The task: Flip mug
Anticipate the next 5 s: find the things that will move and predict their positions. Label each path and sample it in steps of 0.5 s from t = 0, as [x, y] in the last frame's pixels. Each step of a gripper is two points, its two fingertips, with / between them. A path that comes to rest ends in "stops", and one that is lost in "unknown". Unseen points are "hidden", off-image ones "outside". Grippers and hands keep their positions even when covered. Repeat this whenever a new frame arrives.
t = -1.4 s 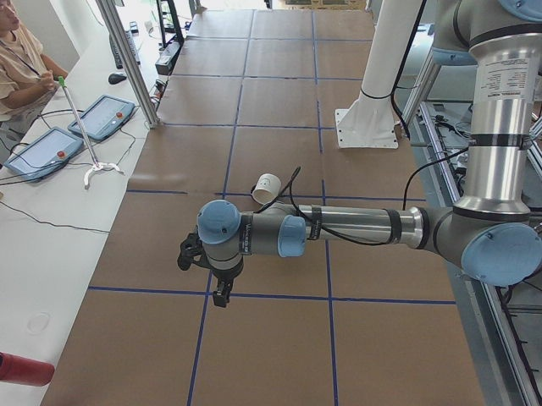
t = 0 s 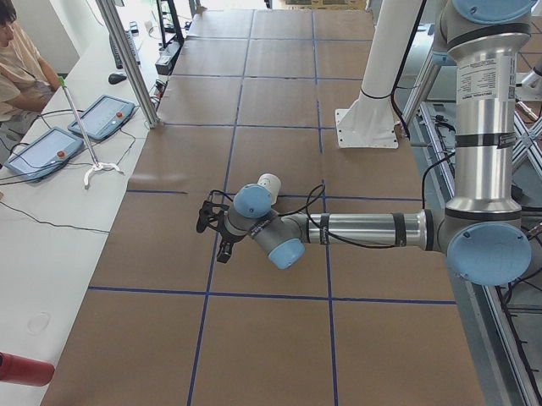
white mug with black handle: [266, 189] [266, 189] [266, 189] [266, 189] [266, 188] [266, 186] [265, 173] [259, 154] [256, 130] [255, 107] [261, 112]
black robot gripper: [221, 262]/[225, 259] [247, 245]/[253, 243] [255, 226]/[260, 223] [261, 207]/[265, 202] [264, 197]/[267, 192] [265, 190]/[268, 185] [264, 176]/[267, 171] [259, 157]/[261, 152] [255, 131]/[257, 127] [252, 105]/[254, 101] [258, 109]/[260, 105]

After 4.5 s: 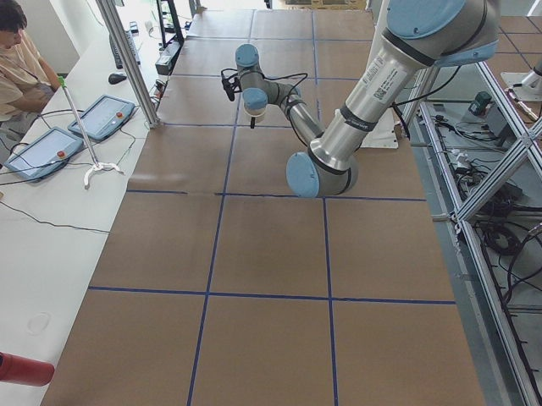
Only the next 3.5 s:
white mug with black handle: [255, 107] [261, 112] [265, 115] stops
black robot gripper: [252, 105]/[254, 101] [258, 109]/[260, 105] [262, 111]/[265, 107] [267, 113]/[269, 109] [237, 152]/[240, 148] [208, 191]/[211, 187] [207, 234]/[211, 231] [213, 278]/[217, 276]

